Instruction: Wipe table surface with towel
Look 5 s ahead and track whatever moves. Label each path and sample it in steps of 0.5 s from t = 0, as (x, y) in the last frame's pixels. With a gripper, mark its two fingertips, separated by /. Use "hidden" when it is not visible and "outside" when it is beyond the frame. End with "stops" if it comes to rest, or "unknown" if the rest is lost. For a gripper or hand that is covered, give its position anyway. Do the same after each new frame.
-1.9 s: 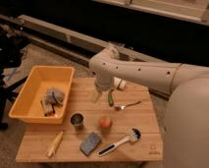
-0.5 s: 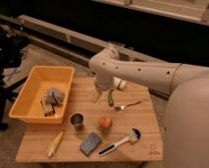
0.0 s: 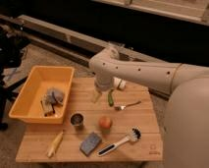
robot's right gripper: (111, 90)/(94, 102) (111, 90)/(94, 102) (111, 90)/(94, 102) (111, 90)/(94, 102) (111, 90)/(94, 102) (111, 90)/(94, 102) (107, 90)/(90, 103) (86, 90)/(69, 106) (65, 89)/(48, 107) (56, 89)/(41, 108) (51, 90)/(38, 108)

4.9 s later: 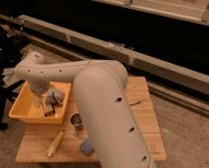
gray towel: (55, 96) (55, 96) (55, 96) (56, 96) (59, 92) (64, 81) (76, 75) (87, 78) (94, 86) (102, 94) (106, 99)
robot's right gripper: (52, 90)/(39, 108) (50, 87)/(39, 104) (54, 87)/(44, 104) (61, 91)/(54, 100) (60, 93)/(59, 94) (61, 83)/(60, 84) (74, 75)/(74, 76) (83, 77)/(83, 78) (92, 86)/(91, 86) (99, 91)/(99, 92) (107, 96)/(106, 97)

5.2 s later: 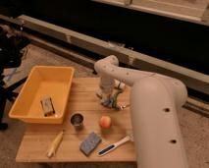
gray towel: (106, 100) (91, 103) (77, 107) (74, 98) (74, 89) hidden (103, 93) (102, 101) (91, 105) (82, 103) (82, 96)
robot's right gripper: (107, 98)/(106, 99) (92, 102)/(91, 103) (77, 106)/(77, 107) (72, 97)/(72, 98) (75, 89)/(75, 90) (91, 87)/(91, 88) (104, 90)/(103, 91) (105, 98)/(104, 99) (93, 101)/(92, 103) (79, 101)/(78, 108) (82, 86)/(76, 100)

